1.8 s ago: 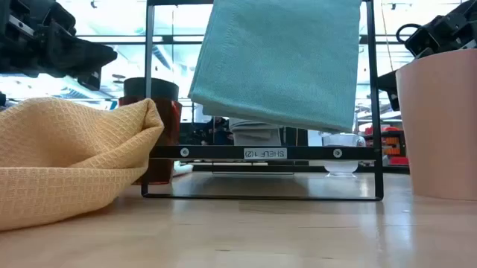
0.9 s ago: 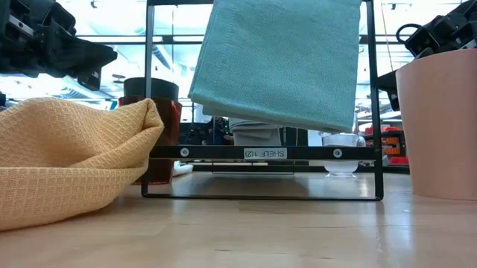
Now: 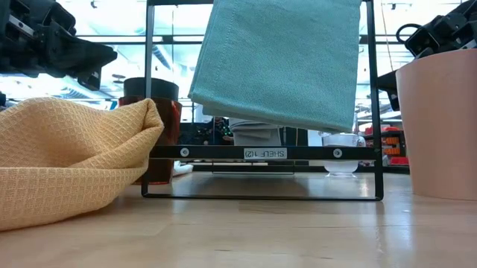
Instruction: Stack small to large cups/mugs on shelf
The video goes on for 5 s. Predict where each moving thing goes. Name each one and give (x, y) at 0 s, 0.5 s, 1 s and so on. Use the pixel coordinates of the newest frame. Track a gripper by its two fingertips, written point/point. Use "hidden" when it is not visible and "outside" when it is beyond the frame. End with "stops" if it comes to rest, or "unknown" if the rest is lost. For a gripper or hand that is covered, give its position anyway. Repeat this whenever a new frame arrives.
robot's left gripper: (115, 55)/(111, 51) (115, 55)/(110, 51) (115, 55)/(110, 51) (115, 55)/(110, 51) (115, 55)/(111, 51) (115, 55)/(111, 51) (117, 10)/(114, 5) outside outside outside outside
robot's right gripper: (377, 74)/(375, 76) (377, 74)/(375, 76) (377, 74)/(375, 76) (377, 74)/(375, 76) (377, 74)/(375, 76) (377, 74)/(375, 76) (377, 74)/(375, 76) (377, 74)/(374, 76) (373, 63)/(371, 66) outside/(371, 2) outside

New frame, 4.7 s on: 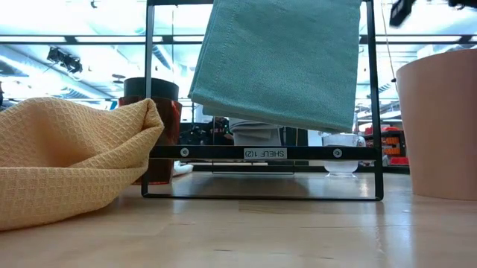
robot's left gripper: outside outside outside (242, 21)/(242, 20) (253, 4)/(254, 2) outside outside outside outside outside (175, 27)/(178, 23)

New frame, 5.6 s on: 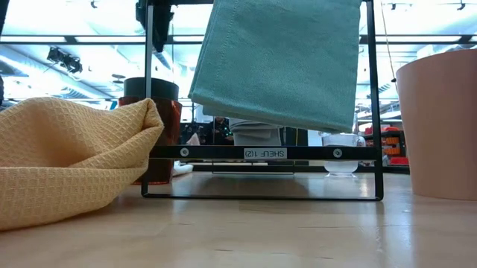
robot's left gripper: (158, 49)/(161, 37) (211, 25)/outside (249, 18)/outside (326, 14)/outside (373, 11)/outside (386, 23)/outside (385, 44)/(411, 13) (376, 36)/(398, 6) (369, 53)/(392, 26) (372, 55)/(397, 27) (384, 61)/(412, 32)

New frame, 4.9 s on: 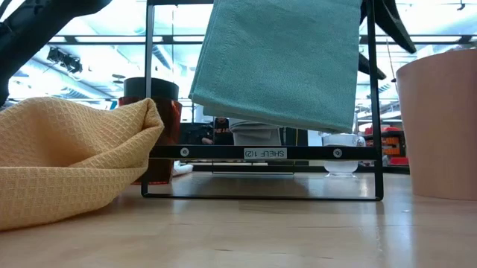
pink cup: (462, 124) (462, 124) (463, 120) (465, 115) hidden hidden hidden hidden hidden hidden hidden
robot's left gripper: (382, 63)/(409, 34) (386, 60)/(413, 31) (397, 82)/(427, 54) (401, 82)/(421, 65) (406, 77)/(408, 76) (393, 81)/(394, 80) (343, 36)/(344, 35) (273, 58)/(273, 57) (250, 73)/(251, 73) (239, 43)/(240, 43) outside

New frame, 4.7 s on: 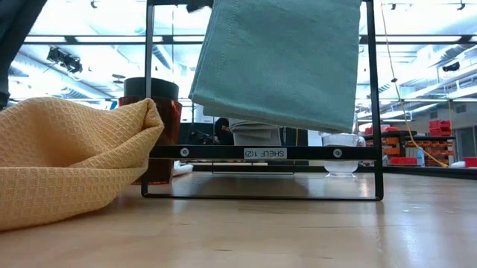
pink cup: hidden hidden hidden hidden hidden (240, 106) (230, 112) (233, 120) (233, 125) (229, 126) (226, 127)
robot's left gripper: (236, 23)/(236, 23) outside (217, 10)/(218, 9) (224, 42)/(225, 42) (228, 66)/(228, 66) (223, 85)/(223, 85) (219, 88)/(219, 87) (220, 101)/(221, 100) (223, 103)/(223, 103) (221, 103)/(222, 103) (217, 105)/(221, 104)

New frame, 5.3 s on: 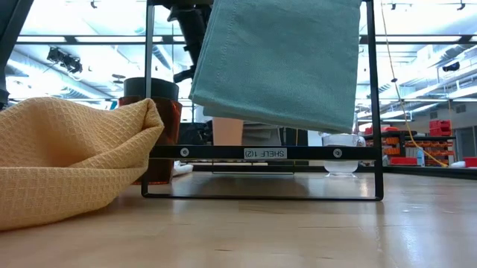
robot's left gripper: (218, 104)/(222, 103) (220, 103)/(224, 102) (224, 101)/(230, 99) (233, 89)/(240, 87) (269, 13)/(275, 6) (213, 16)/(219, 11) (216, 2)/outside (216, 2)/outside (171, 15)/(180, 7) (130, 48)/(144, 40) (141, 55)/(145, 41)

